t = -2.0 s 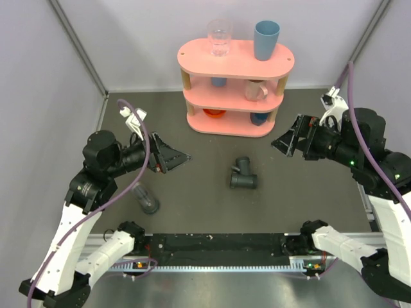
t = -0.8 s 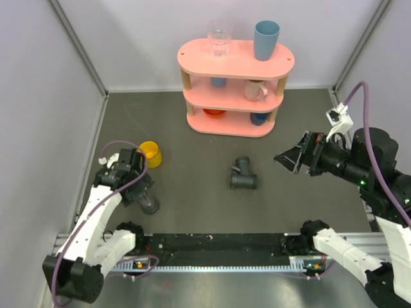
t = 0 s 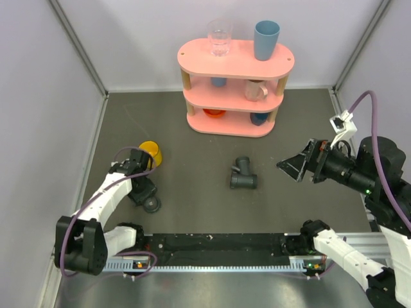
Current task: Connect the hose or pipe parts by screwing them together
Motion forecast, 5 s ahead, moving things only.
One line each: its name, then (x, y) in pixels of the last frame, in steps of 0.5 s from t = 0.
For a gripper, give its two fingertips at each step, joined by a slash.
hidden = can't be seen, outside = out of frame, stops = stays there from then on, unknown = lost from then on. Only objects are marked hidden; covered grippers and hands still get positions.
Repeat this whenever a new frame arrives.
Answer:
clear elbow pipe with grey nut: (146, 198) (188, 186) (221, 187) (230, 193) (230, 195) (230, 187) (231, 161) (231, 154) (228, 152) (227, 154) (227, 157)
robot's left gripper: (143, 203)/(152, 196) (179, 189)/(188, 187) (218, 192)/(222, 193) (224, 195)/(226, 196) (224, 196)/(226, 198) (226, 184)/(229, 186) (224, 162)/(226, 163) (225, 159)/(224, 159) (225, 154)/(222, 153) (226, 154)/(223, 153) (226, 156)/(224, 157)
robot's right gripper: (277, 162)/(295, 160) (268, 160)/(285, 159) (244, 158)/(251, 157) (237, 179)/(242, 177) (236, 182)/(240, 180) (238, 175)/(238, 175) (243, 153)/(243, 153) (244, 146)/(244, 146) (244, 145)/(244, 145) (243, 147)/(243, 147) (243, 148)/(243, 148)

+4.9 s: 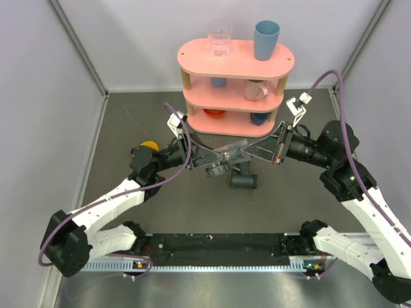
clear elbow pipe with grey nut: (227, 157) (226, 160) (201, 156) (187, 169) (185, 173) (186, 177) (187, 183) (187, 183) (181, 180) (175, 182) (177, 183)
grey T-shaped pipe fitting: (243, 175) (243, 175) (243, 175) (243, 175) (243, 175) (243, 175) (243, 176) (243, 177) (232, 177) (220, 181) (221, 183)
robot's left gripper: (226, 156)/(224, 156) (225, 159)/(223, 159) (188, 154)/(194, 151) (177, 170)/(184, 168) (178, 173)/(185, 171) (181, 177)/(188, 174) (181, 184)/(189, 180) (182, 183)/(189, 179) (177, 181)/(184, 176) (170, 182)/(178, 177) (171, 184)/(179, 179)
robot's right gripper: (243, 148)/(243, 148) (241, 148)/(244, 148) (243, 148)/(257, 150) (250, 168)/(265, 170) (248, 173)/(262, 171) (242, 178)/(252, 164) (236, 186)/(241, 169) (234, 187)/(237, 171) (224, 184)/(225, 172) (211, 190)/(213, 174) (211, 194)/(212, 178)

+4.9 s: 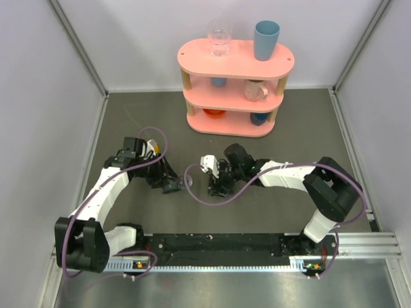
clear elbow pipe with grey nut: (177, 184) (180, 182) (186, 174) (197, 172) (203, 167) (207, 167) (209, 168) (210, 167) (211, 172) (211, 177) (212, 182)
grey T-shaped pipe fitting: (220, 183) (225, 180) (234, 170) (241, 164) (246, 162) (246, 161) (246, 159) (246, 160) (247, 169) (247, 177) (249, 184)
robot's left gripper: (171, 184)/(179, 179) (175, 182)/(182, 177) (181, 174)/(186, 170) (191, 176)/(196, 172) (199, 166)/(203, 162) (204, 169)/(207, 164) (207, 168)/(211, 164) (209, 169)/(212, 164) (210, 171)/(214, 168) (212, 174)/(216, 174) (214, 178)/(217, 182)
robot's right gripper: (211, 194)/(212, 178) (213, 188)/(214, 175) (223, 182)/(223, 167) (233, 179)/(234, 163) (234, 177)/(235, 161) (234, 174)/(236, 157) (233, 174)/(233, 157) (233, 174)/(234, 158) (234, 179)/(235, 163) (234, 184)/(235, 168) (236, 189)/(236, 175)

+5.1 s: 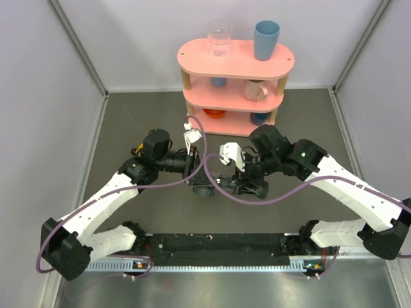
clear elbow pipe with grey nut: (213, 184) (218, 183) (218, 183) (218, 185) (217, 187) (216, 190) (216, 192) (216, 194) (215, 196) (217, 195) (218, 188)
grey T-shaped pipe fitting: (250, 186) (257, 186) (256, 185) (256, 184) (254, 188) (252, 193) (252, 201) (248, 207) (243, 212) (243, 211) (247, 202)
robot's left gripper: (215, 179)/(218, 183) (220, 181)/(223, 181) (221, 180)/(224, 180) (220, 182)/(222, 185) (219, 182)/(221, 187) (219, 184)/(220, 192) (220, 187)/(219, 196) (223, 186)/(219, 198) (223, 189)/(217, 202) (224, 187)/(219, 199) (226, 179)/(223, 190)
robot's right gripper: (237, 190)/(237, 176) (243, 190)/(243, 175) (243, 189)/(244, 173) (242, 190)/(242, 175) (240, 193)/(240, 178) (239, 197)/(239, 183) (239, 203)/(239, 191) (237, 208)/(236, 197) (236, 211)/(233, 201) (237, 208)/(235, 197) (240, 199)/(240, 187)

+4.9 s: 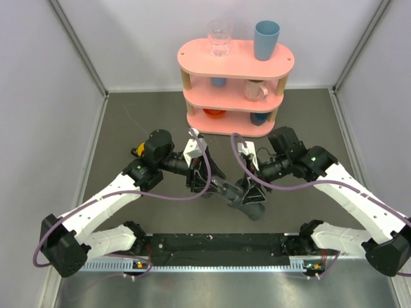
clear elbow pipe with grey nut: (218, 188) (218, 188) (216, 185) (218, 166) (219, 154) (220, 149) (218, 148) (217, 150) (218, 159) (217, 164) (215, 168)
grey T-shaped pipe fitting: (247, 202) (246, 199) (244, 195) (248, 173) (251, 163) (252, 157) (251, 154) (247, 161) (251, 175) (252, 182) (252, 186)
robot's left gripper: (226, 179)/(223, 191) (224, 178)/(223, 189) (222, 176)/(224, 184) (217, 154)/(223, 153) (216, 146)/(220, 140) (217, 143)/(220, 136) (217, 142)/(219, 135) (220, 139)/(223, 145) (224, 149)/(223, 163) (222, 154)/(221, 169) (220, 158)/(218, 173)
robot's right gripper: (240, 200)/(239, 189) (240, 194)/(240, 182) (237, 178)/(240, 162) (248, 178)/(253, 149) (244, 167)/(251, 139) (239, 164)/(245, 136) (238, 156)/(242, 138) (237, 161)/(239, 143) (238, 175)/(238, 158) (237, 180)/(236, 165) (236, 183)/(234, 172)

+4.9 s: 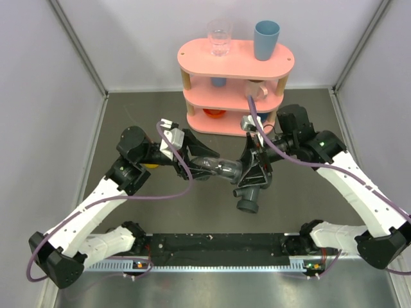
clear elbow pipe with grey nut: (215, 167) (216, 166) (219, 156) (224, 143) (227, 135) (227, 136) (227, 138) (227, 147) (225, 146) (220, 142) (218, 139)
grey T-shaped pipe fitting: (252, 186) (253, 183) (253, 173) (259, 159) (263, 150) (262, 150) (261, 156) (254, 172) (242, 179) (239, 174) (239, 170)
robot's left gripper: (220, 158)/(219, 173) (218, 149)/(220, 168) (204, 130)/(214, 146) (195, 142)/(203, 132) (212, 147)/(216, 131) (219, 143)/(222, 127) (225, 142)/(227, 131) (223, 141)/(224, 144) (221, 140)/(223, 143) (212, 135)/(217, 134) (210, 134)/(214, 132)
robot's right gripper: (236, 183)/(234, 171) (237, 180)/(236, 167) (238, 172)/(240, 157) (249, 155)/(254, 137) (251, 151)/(256, 133) (249, 151)/(254, 133) (250, 154)/(255, 135) (241, 169)/(244, 152) (243, 175)/(247, 154) (245, 175)/(250, 151) (237, 164)/(243, 141)

